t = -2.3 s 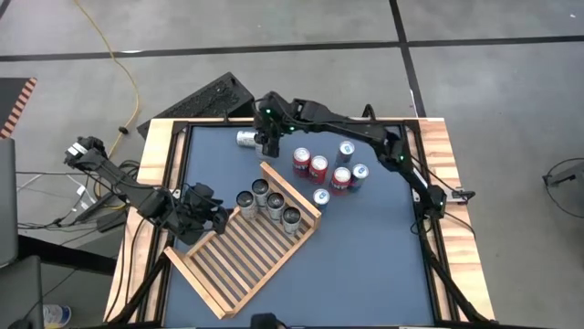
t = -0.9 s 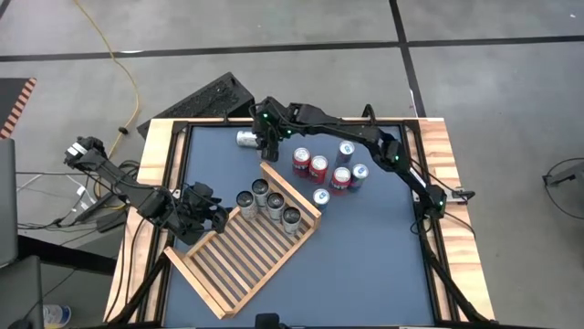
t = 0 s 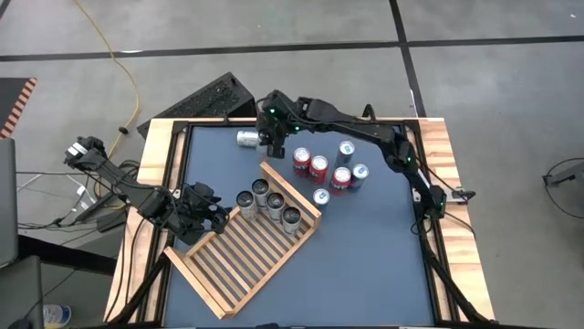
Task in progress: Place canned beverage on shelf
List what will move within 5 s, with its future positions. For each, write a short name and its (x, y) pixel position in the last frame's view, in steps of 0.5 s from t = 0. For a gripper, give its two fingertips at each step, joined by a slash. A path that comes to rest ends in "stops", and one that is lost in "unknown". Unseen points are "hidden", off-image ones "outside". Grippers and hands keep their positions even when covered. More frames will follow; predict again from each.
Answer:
silver can with black lid: (270, 141) (254, 143) (253, 186) (256, 218) (257, 228) (259, 222) stops
robot's right gripper: (261, 138)/(263, 128) (258, 137)/(256, 123) (265, 195)/(258, 181) (263, 224)/(253, 214) (260, 230)/(250, 222) (262, 227)/(251, 220) (265, 225)/(254, 219) (266, 224)/(255, 218) (264, 225)/(250, 215) (263, 221)/(249, 211) (265, 220)/(252, 209)

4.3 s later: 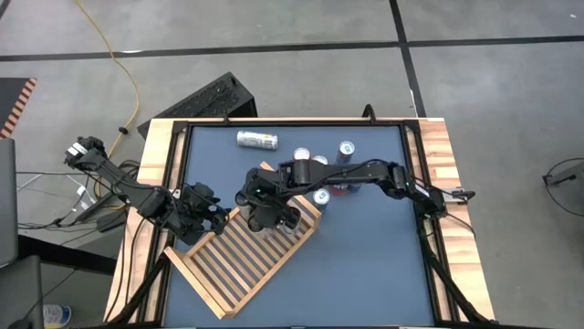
robot's left gripper: (222, 201)/(232, 210) (222, 199)/(232, 208) (223, 202)/(232, 210) (223, 203)/(233, 211) (223, 202)/(232, 210) (223, 201)/(233, 209) (223, 199)/(233, 207) (223, 199)/(233, 207) (226, 212)/(235, 220) (229, 216)/(237, 225) (229, 216)/(236, 225)
robot's right gripper: (264, 223)/(250, 214) (265, 219)/(252, 209) (265, 233)/(251, 224) (262, 230)/(248, 221) (263, 229)/(252, 220) (257, 225)/(248, 216) (255, 223)/(247, 213) (249, 220)/(241, 210) (249, 214)/(241, 202) (261, 242)/(260, 241) (267, 249)/(267, 249)

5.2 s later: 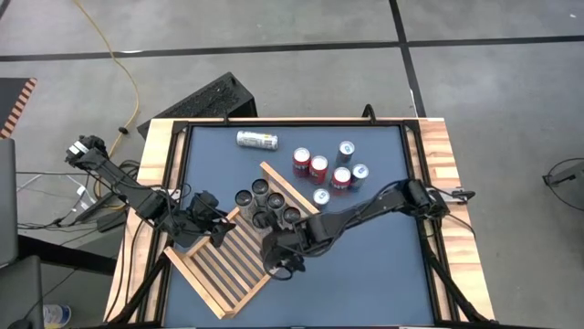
robot's right gripper: (265, 243)/(265, 243) (266, 245)/(266, 245) (264, 241)/(264, 241) (261, 236)/(261, 236) (259, 233)/(259, 233) (257, 233)/(257, 233) (265, 231)/(265, 231) (267, 223)/(267, 223) (263, 221)/(263, 221) (262, 226)/(262, 226) (278, 147)/(280, 139)

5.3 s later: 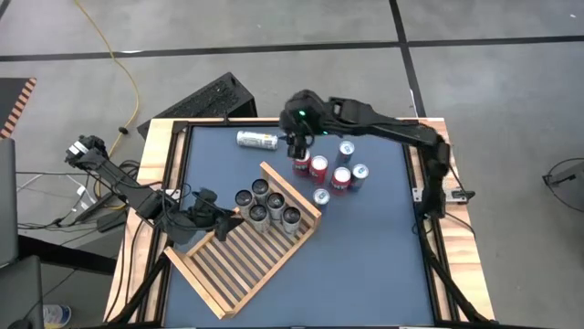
silver can with black lid: (257, 140) (257, 140) (257, 139) (257, 139) (254, 146) (250, 155) (248, 159) (246, 162) (247, 161) stops
robot's left gripper: (238, 213)/(244, 220) (239, 202)/(247, 206) (239, 200)/(247, 204) (238, 200)/(246, 204) (239, 194)/(246, 197) (240, 164)/(249, 167) (236, 145)/(243, 154) (237, 153)/(239, 164) (236, 156)/(236, 167) (241, 156)/(239, 168) (240, 159)/(238, 171)
robot's right gripper: (281, 136)/(284, 120) (264, 140)/(266, 126) (267, 146)/(269, 133) (273, 147)/(274, 137) (272, 148)/(272, 145) (282, 137)/(282, 131) (302, 130)/(303, 115) (307, 135)/(309, 121) stops

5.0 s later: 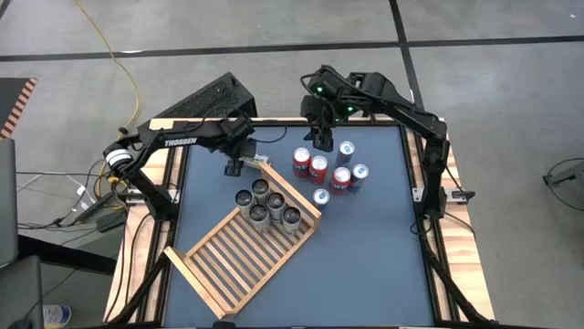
silver can with black lid: (251, 160) (245, 171) (244, 173) (244, 171) (242, 149) (242, 136) (254, 128) (269, 129) (281, 130) (285, 130) (288, 128)
robot's left gripper: (240, 159)/(238, 171) (240, 165)/(237, 180) (236, 169)/(233, 186) (232, 169)/(232, 181) (221, 145)/(221, 159) (229, 110)/(220, 121) (239, 110)/(229, 120) (263, 112)/(254, 120) (268, 108)/(260, 116) (278, 109)/(270, 117) (281, 108)/(273, 115)
robot's right gripper: (305, 137)/(306, 123) (303, 144)/(304, 129) (303, 145)/(303, 130) (302, 145)/(304, 131) (302, 145)/(304, 131) (309, 137)/(310, 121) (313, 129)/(314, 113) (307, 130)/(306, 115) (292, 137)/(293, 121) (290, 142)/(291, 125) (287, 145)/(289, 132)

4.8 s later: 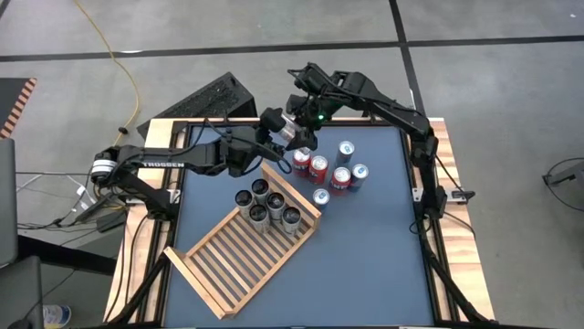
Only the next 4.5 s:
silver can with black lid: (287, 129) (288, 128) (288, 123) (287, 125) (284, 139) (281, 154) (279, 161) (278, 163) (275, 168) (275, 169)
robot's left gripper: (280, 107)/(273, 115) (284, 109)/(275, 116) (259, 92)/(265, 109) (239, 108)/(244, 130) (256, 131)/(252, 155) (260, 129)/(257, 152) (264, 135)/(260, 159) (267, 144)/(259, 167) (272, 153)/(262, 174) (273, 154)/(263, 173)
robot's right gripper: (287, 147)/(288, 132) (288, 143)/(289, 133) (286, 136)/(286, 126) (285, 145)/(283, 133) (282, 164)/(279, 152) (282, 169)/(279, 156) (282, 174)/(277, 161) (282, 177)/(277, 164) (278, 182)/(274, 169) (279, 181)/(274, 168)

